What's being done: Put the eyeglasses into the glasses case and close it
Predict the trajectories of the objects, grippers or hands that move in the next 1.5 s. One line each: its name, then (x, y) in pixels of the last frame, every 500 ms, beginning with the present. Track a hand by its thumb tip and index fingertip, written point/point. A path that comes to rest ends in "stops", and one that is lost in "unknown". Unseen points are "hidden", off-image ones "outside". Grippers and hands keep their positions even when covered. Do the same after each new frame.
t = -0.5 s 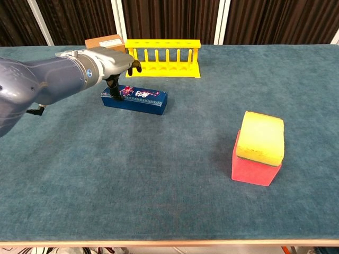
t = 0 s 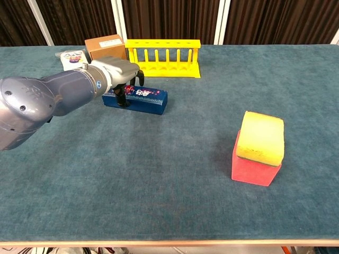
five-fingered robot hand: (127, 105)/(141, 85) (122, 103)/(139, 76) (100, 86)/(120, 43) (34, 75)/(52, 16)

